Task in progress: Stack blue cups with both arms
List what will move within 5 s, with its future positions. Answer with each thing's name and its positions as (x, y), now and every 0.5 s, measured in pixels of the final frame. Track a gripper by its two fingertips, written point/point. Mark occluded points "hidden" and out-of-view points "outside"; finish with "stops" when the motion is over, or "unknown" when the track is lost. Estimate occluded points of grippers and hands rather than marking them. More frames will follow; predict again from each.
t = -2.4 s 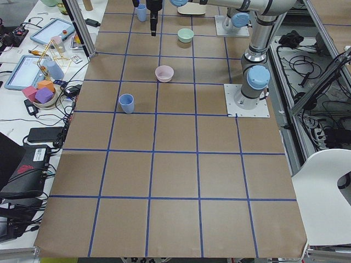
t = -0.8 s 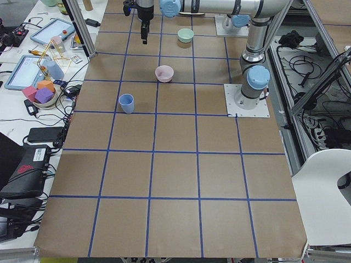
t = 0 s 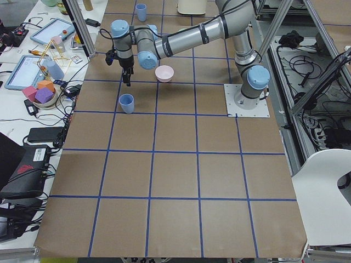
blue cup: (127, 104) (127, 104) (127, 103) (126, 99) (127, 84) (131, 62) (131, 52) (131, 43) (128, 44) (127, 46) (126, 47)
robot's left gripper: (129, 87)/(132, 76) (127, 97)/(130, 86) (128, 98)/(130, 93) (128, 95)/(128, 94) (127, 81)/(128, 81) (133, 53)/(133, 53) (139, 38)/(139, 38) (130, 37)/(130, 36) (128, 37)/(127, 37) (127, 40)/(127, 39) (127, 42)/(127, 41)
robot's right gripper: outside outside outside (135, 3)/outside (137, 6)/(136, 0) (141, 9)/(140, 3) (143, 11)/(142, 7) (143, 10)/(143, 10) (146, 4)/(146, 4) stops

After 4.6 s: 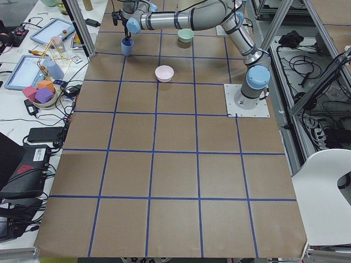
robot's left gripper: (127, 40)/(127, 40) (127, 42)/(127, 40) (125, 38)/(123, 28) (134, 32)/(133, 21) (154, 30)/(153, 19) (158, 38)/(158, 28) (153, 38)/(154, 27) stops
robot's right gripper: (146, 4)/(146, 4) (146, 5)/(146, 5) (145, 5)/(145, 4) (141, 6)/(141, 5) (135, 11)/(136, 11) (133, 20)/(133, 19) (130, 25)/(130, 25) (128, 28)/(129, 28) stops

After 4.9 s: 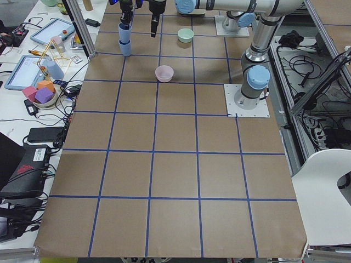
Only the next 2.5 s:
blue cup: (125, 33) (125, 36) (124, 39) stops
robot's right gripper: (128, 31)/(129, 30) (127, 33)/(130, 30) (126, 29)/(131, 23) (137, 13)/(141, 5) (155, 3)/outside (165, 0)/outside

